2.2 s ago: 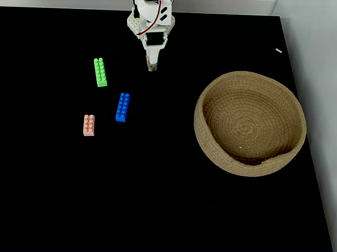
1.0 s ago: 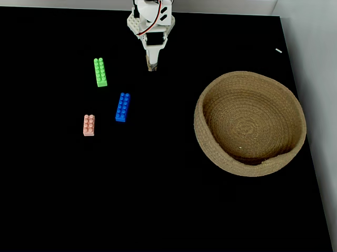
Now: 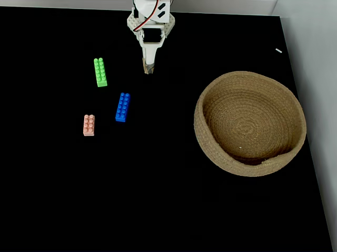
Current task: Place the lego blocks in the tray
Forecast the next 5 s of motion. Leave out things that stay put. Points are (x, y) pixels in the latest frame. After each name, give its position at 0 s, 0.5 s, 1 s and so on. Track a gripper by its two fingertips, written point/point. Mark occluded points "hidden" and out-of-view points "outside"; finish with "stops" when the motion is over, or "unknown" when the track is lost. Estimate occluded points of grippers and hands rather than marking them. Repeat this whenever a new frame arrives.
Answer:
blue lego block: (123, 107) (123, 107) (123, 107) (122, 108) (118, 107) (122, 106) (175, 121) (228, 135) (247, 146) stops
white robot gripper: (147, 72)/(150, 73) (123, 82)/(125, 83) (110, 89)/(127, 101) (114, 97)/(132, 107) (116, 100)/(129, 108) (123, 97)/(135, 108) (176, 102)/(191, 110) (229, 107)/(247, 112) (180, 115)/(199, 123) (98, 109)/(116, 120) (81, 116)/(106, 126)

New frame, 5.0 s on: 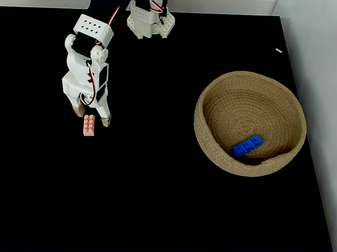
pink lego block: (89, 125) (86, 126) (120, 109) (180, 101) (229, 112) (232, 143) stops
green lego block: hidden hidden (100, 72) (100, 72) (100, 72) (100, 72) (100, 72) (100, 72) (92, 76) (86, 82) (127, 89)
white robot gripper: (81, 116)/(106, 126) (81, 124)/(97, 133) (115, 110)/(126, 117) (176, 101)/(187, 107) (219, 106)/(231, 112) (187, 106)/(203, 115) (141, 86)/(162, 94) (94, 66)/(121, 72) (78, 69)/(99, 75) (85, 73)/(96, 80) (127, 80)/(138, 87)

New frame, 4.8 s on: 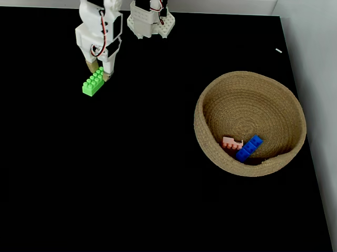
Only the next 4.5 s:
pink lego block: (232, 143) (232, 143) (232, 143) (232, 143) (228, 148) stops
green lego block: (95, 81) (175, 100) (225, 114) (231, 122) (250, 132) (254, 135) stops
white robot gripper: (95, 72)/(106, 81) (174, 91)/(186, 96) (226, 104)/(238, 105) (234, 107)/(246, 107) (232, 109)/(246, 107) (168, 82)/(175, 81) (141, 74)/(143, 72) (145, 81)/(147, 79) (147, 82)/(150, 81) (148, 82)/(151, 81)

